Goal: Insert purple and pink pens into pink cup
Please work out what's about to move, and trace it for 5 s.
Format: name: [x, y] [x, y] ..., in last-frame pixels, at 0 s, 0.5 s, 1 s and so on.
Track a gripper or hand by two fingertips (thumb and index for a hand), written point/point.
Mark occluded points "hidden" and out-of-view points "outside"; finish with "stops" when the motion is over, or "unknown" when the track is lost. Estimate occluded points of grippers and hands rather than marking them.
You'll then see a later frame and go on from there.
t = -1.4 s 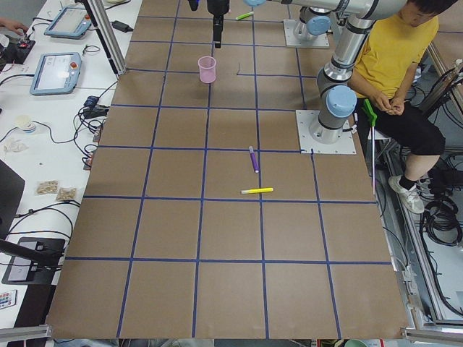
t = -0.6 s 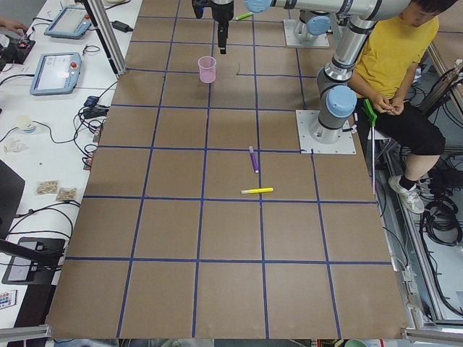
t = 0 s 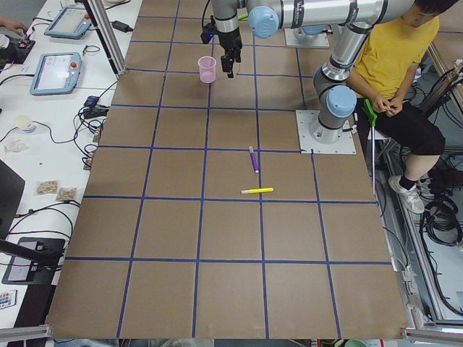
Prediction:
robot's left gripper: [231, 77]/[238, 63] [239, 108]/[249, 92] [245, 143]/[259, 127] [246, 161]/[261, 148] [245, 170]/[261, 158] [248, 169]/[263, 160] [251, 168]/[263, 160] [253, 167]/[260, 162] [253, 166]/[258, 164] [252, 166]/[255, 164] [243, 162]/[247, 160]
robot's right gripper: outside outside outside outside outside outside [230, 0]/[218, 2] [228, 2]/[220, 3] [225, 3]/[223, 3] outside outside

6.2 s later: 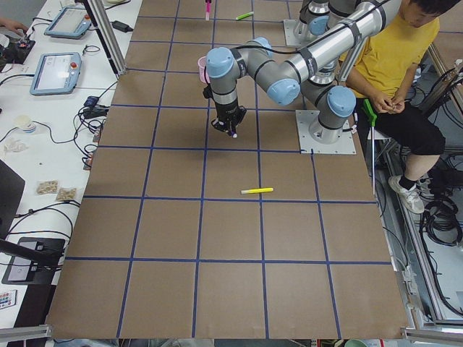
purple pen: [230, 131] [228, 122] [225, 113] [225, 110] [226, 109] [226, 107] [226, 104] [225, 100] [226, 89] [227, 76] [229, 64]
pink pen: [208, 8] [206, 29] [205, 50] [205, 57] [206, 61] [207, 64] stops
hand of person in yellow on the right: [394, 106]/[394, 111] [394, 106]/[393, 112] [395, 107]/[393, 113] [395, 107]/[392, 113] [395, 106]/[392, 112] [395, 105]/[392, 111] [394, 104]/[393, 110] [394, 103]/[394, 109] [394, 99]/[394, 105] [394, 95]/[394, 101] [394, 90]/[393, 95]
robot's left gripper: [229, 131]/[233, 129] [227, 121]/[230, 119] [226, 116]/[230, 115] [227, 111]/[230, 109] [227, 111]/[231, 109] [228, 110]/[231, 108] [228, 110]/[232, 108] [228, 107]/[231, 105] [228, 78]/[231, 76] [231, 65]/[234, 64] [231, 64]/[234, 63]
robot's right gripper: [210, 8]/[207, 7] [207, 24]/[204, 23] [207, 41]/[204, 40] [209, 45]/[206, 44] [209, 47]/[206, 47] [208, 50]/[205, 49] [212, 51]/[201, 48] [208, 35]/[192, 27] [208, 7]/outside outside outside

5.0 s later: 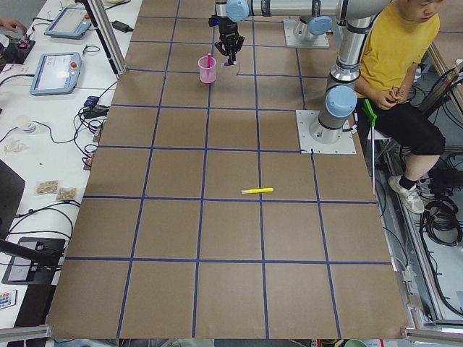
purple pen: [229, 64] [229, 61] [229, 58] [227, 55] [226, 52] [222, 50] [219, 49] [217, 51] [215, 53] [213, 57] [211, 63]
reacher stick with green handle: [373, 147] [373, 147] [373, 147] [373, 148] [373, 148] [374, 148] [382, 145] [398, 137] [414, 130] [423, 126] hidden
hand of person in yellow on the left: [395, 99]/[394, 104] [399, 96]/[397, 101] [394, 98]/[391, 104] [383, 103]/[379, 110] [374, 107]/[369, 116] [376, 108]/[372, 118] [378, 107]/[374, 117] [379, 103]/[375, 112] [379, 100]/[376, 106] [380, 98]/[377, 103] outside
hand of person in yellow on the right: [394, 90]/[394, 96] [397, 84]/[391, 84] [396, 87]/[390, 87] [393, 96]/[389, 99] [390, 105]/[388, 110] [389, 105]/[387, 111] [392, 97]/[392, 101] [402, 78]/[404, 79] [412, 59]/[416, 57] [423, 43]/[428, 40] [436, 30]/[441, 31]
robot's left gripper: [231, 64]/[234, 63] [231, 60]/[234, 60] [229, 58]/[232, 58] [228, 54]/[231, 55] [226, 51]/[229, 52] [221, 45]/[224, 47] [220, 45]/[223, 47] [216, 46]/[219, 49] [215, 49]/[218, 51] [215, 51]/[218, 53] [213, 51]/[221, 57]

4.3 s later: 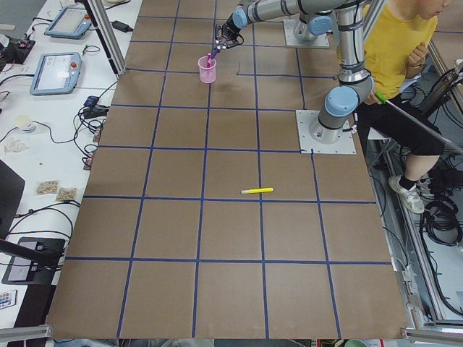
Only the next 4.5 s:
purple pen: [214, 54] [212, 60] [209, 66] stops
hand of person in yellow on the left: [380, 98]/[377, 103] outside outside outside [462, 99]/[462, 105] [462, 101]/[462, 108] stops
hand of person in yellow on the right: [417, 48]/[422, 44] [431, 36]/[435, 35] [444, 23]/[448, 25] outside outside outside outside outside outside outside
robot's left gripper: [215, 51]/[218, 53] [215, 52]/[219, 55] [212, 50]/[223, 58] [213, 58]/[226, 65] [217, 73]/[230, 78] [222, 94]/[235, 94] [219, 93]/[230, 87] [213, 67]/[221, 57] [213, 59]/[218, 47] [216, 54]/[220, 41]

